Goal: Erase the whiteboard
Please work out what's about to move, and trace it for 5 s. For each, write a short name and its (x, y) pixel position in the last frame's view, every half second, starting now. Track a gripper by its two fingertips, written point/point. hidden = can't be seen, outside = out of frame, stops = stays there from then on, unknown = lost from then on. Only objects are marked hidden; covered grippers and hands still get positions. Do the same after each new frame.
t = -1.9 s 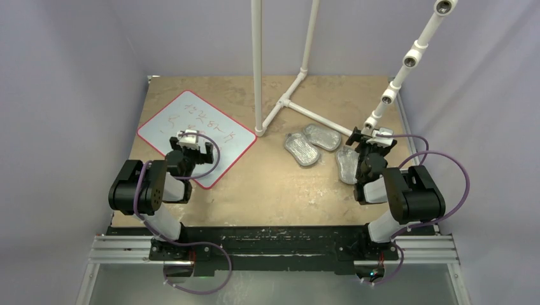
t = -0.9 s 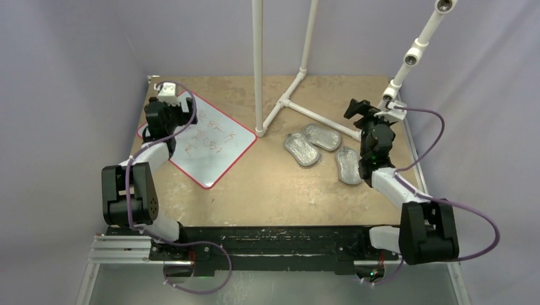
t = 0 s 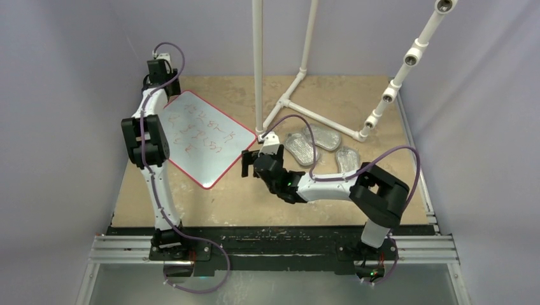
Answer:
red-framed whiteboard: (197, 137) (197, 137) (197, 137) (202, 143) (212, 154) (216, 160) (222, 162) (231, 171) (239, 176) stops
robot's left gripper: (163, 91)/(175, 90) (164, 100)/(169, 100) (165, 103)/(168, 102) (171, 106)/(172, 106) (176, 122)/(177, 122) (177, 128)/(178, 128) (177, 136)/(178, 136) (180, 152)/(181, 152) (188, 166)/(190, 167) (187, 156)/(191, 157) (187, 159)/(189, 159)
robot's right gripper: (244, 159)/(267, 155) (241, 159)/(264, 155) (244, 162)/(267, 158) (250, 162)/(273, 158) (256, 166)/(279, 164) (252, 174)/(274, 173) (254, 164)/(276, 165) (264, 165)/(285, 166) (274, 144)/(297, 147) (284, 171)/(306, 174) (275, 160)/(297, 162)

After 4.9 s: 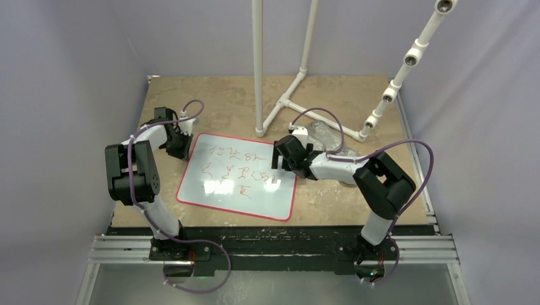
grey sponge eraser: (310, 147) hidden (308, 143) (308, 143) (307, 142) hidden (240, 155) (230, 149) (214, 139) (218, 138) (222, 140)
robot's left gripper: (187, 159)/(189, 159) (189, 162)/(192, 162) (181, 149)/(198, 153) (168, 136)/(192, 140) (169, 133)/(192, 136) (182, 132)/(203, 138) (197, 123)/(213, 141) (212, 136)/(219, 162) (213, 127)/(220, 153) (207, 114)/(217, 129) (215, 129)/(223, 144)
robot's right gripper: (275, 161)/(297, 163) (273, 139)/(295, 139) (283, 130)/(298, 130) (286, 126)/(297, 126) (288, 132)/(294, 132) (294, 128)/(294, 128) (251, 141)/(251, 141) (216, 124)/(216, 124) (208, 126)/(208, 126) (207, 126)/(207, 126) (217, 123)/(217, 123)

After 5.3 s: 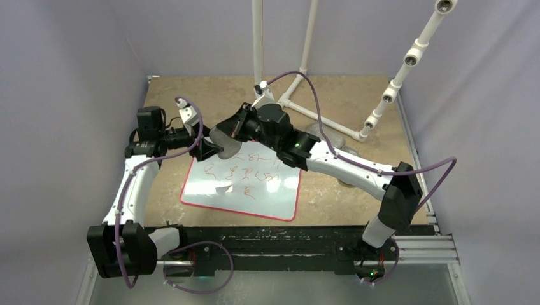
grey sponge eraser: (225, 142) (223, 140) (221, 139) (219, 129) (216, 132) (218, 133) (258, 148) (282, 160) (287, 167) (288, 165) (295, 165)
robot's left gripper: (216, 132)/(223, 148) (219, 136)/(224, 146) (223, 140)/(224, 141) (214, 128)/(215, 129) (211, 127)/(211, 128) (209, 129)/(210, 131) (208, 126)/(216, 154) (204, 137)/(217, 155) (184, 135)/(204, 147) (183, 155)/(194, 158) (190, 157)/(197, 159)
robot's right gripper: (219, 125)/(219, 125) (216, 121)/(216, 121) (223, 125)/(223, 125) (225, 128)/(241, 132) (216, 133)/(228, 136) (214, 135)/(215, 135) (252, 142)/(252, 142) (289, 172)/(289, 172) (273, 171)/(273, 171) (267, 169)/(267, 169) (279, 164)/(279, 164)

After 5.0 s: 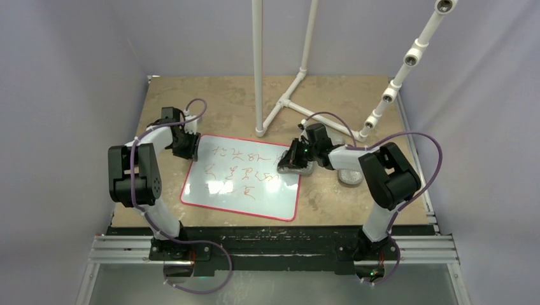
red-framed whiteboard: (244, 177) (244, 177) (246, 177) (249, 177) (249, 177) (249, 177) (251, 177) (256, 179) stops
grey sponge eraser: (295, 165) (288, 163) (277, 165) (290, 167) (279, 164) (283, 168) (282, 168) (280, 166) (277, 164) (288, 163) (299, 161)
robot's left gripper: (189, 158)/(196, 159) (196, 153)/(198, 153) (197, 154)/(198, 154) (205, 154)/(206, 155) (211, 166)/(214, 168) (194, 155)/(202, 157) (202, 156)/(203, 156) (206, 158)/(207, 159) stops
robot's right gripper: (279, 164)/(279, 164) (272, 162)/(272, 162) (253, 164)/(253, 164) (275, 163)/(275, 163) (261, 159)/(261, 159) (271, 164)/(271, 164) (273, 166)/(273, 166) (248, 160)/(248, 160) (278, 161)/(278, 161) (264, 162)/(264, 162) (287, 158)/(287, 158)

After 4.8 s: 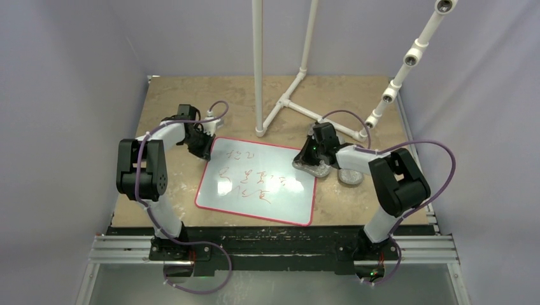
grey sponge eraser: (312, 167) (299, 165) (292, 176) (270, 179) (276, 177) (290, 181) (262, 188) (264, 191) (275, 190) (257, 183) (250, 181)
robot's right gripper: (295, 160)/(295, 160) (267, 160)/(267, 160) (282, 175)/(282, 175) (277, 187)/(277, 187) (272, 180)/(272, 180) (274, 184)/(274, 184) (236, 193)/(236, 193) (278, 201)/(278, 201) (238, 195)/(238, 195) (265, 192)/(265, 192) (226, 186)/(226, 186)

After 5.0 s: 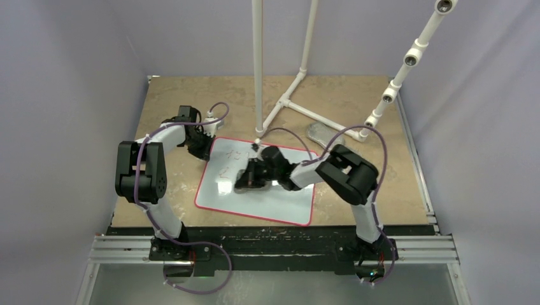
grey sponge eraser: (251, 181) (233, 182) (266, 185) (248, 174) (260, 166) (241, 171) (245, 166) (263, 162) (243, 158) (240, 162) (237, 169)
robot's right gripper: (238, 185)/(238, 185) (217, 188)/(217, 188) (252, 191)/(252, 191) (218, 176)/(218, 176) (248, 163)/(248, 163) (240, 174)/(240, 174) (220, 167)/(220, 167) (253, 152)/(253, 152) (237, 153)/(237, 153) (244, 155)/(244, 155) (242, 163)/(242, 163)

